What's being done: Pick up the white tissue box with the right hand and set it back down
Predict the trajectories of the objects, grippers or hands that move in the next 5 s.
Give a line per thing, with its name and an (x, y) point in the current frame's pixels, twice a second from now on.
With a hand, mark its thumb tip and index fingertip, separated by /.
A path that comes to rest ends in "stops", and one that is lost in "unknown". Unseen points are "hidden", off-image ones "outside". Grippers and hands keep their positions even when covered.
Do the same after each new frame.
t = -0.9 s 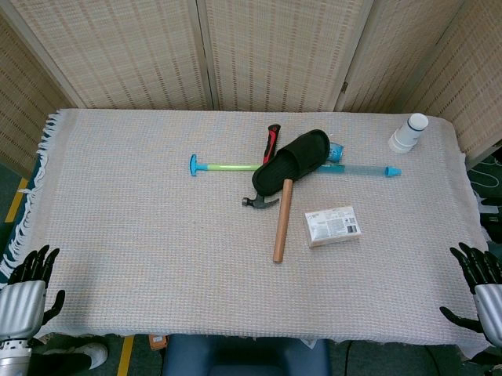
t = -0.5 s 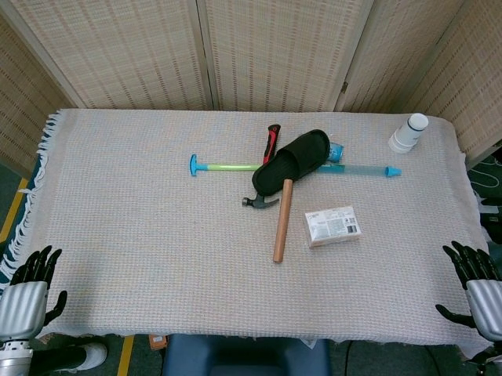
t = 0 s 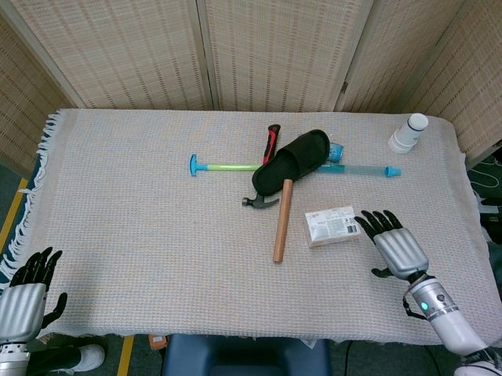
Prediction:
white tissue box: (333, 226) (333, 226) (333, 226) (334, 227) (326, 224) (332, 214) (341, 216) (338, 223) (344, 225) stops
left robot hand: (64, 294)/(61, 252) (58, 292)/(53, 250) (57, 292)/(51, 250) stops
right robot hand: (373, 271)/(355, 218) (323, 253)/(305, 205) (325, 252)/(309, 208) (327, 249)/(313, 211) (318, 243)/(311, 207) (327, 228)/(334, 190) (340, 227)/(349, 190) (338, 234)/(344, 197) (346, 239)/(347, 193) (352, 241)/(351, 191) (355, 241)/(351, 189)

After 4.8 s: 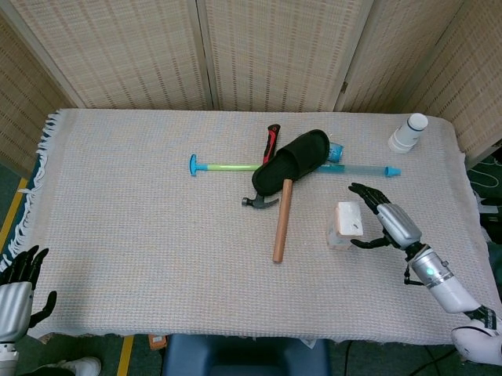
white tissue box: (345, 226) (345, 226) (345, 226) (345, 226) (346, 226) (345, 220) (334, 207) (331, 210) (332, 217) (342, 219) (345, 220)
right robot hand: (352, 240)/(350, 188) (359, 242)/(353, 190) (355, 241)/(347, 190) (348, 239)/(340, 190) (350, 238)/(344, 201) (348, 233)/(344, 196) (350, 220)/(352, 183) (348, 224)/(350, 188) (348, 231)/(348, 196) (359, 237)/(360, 196) (362, 239)/(364, 195)

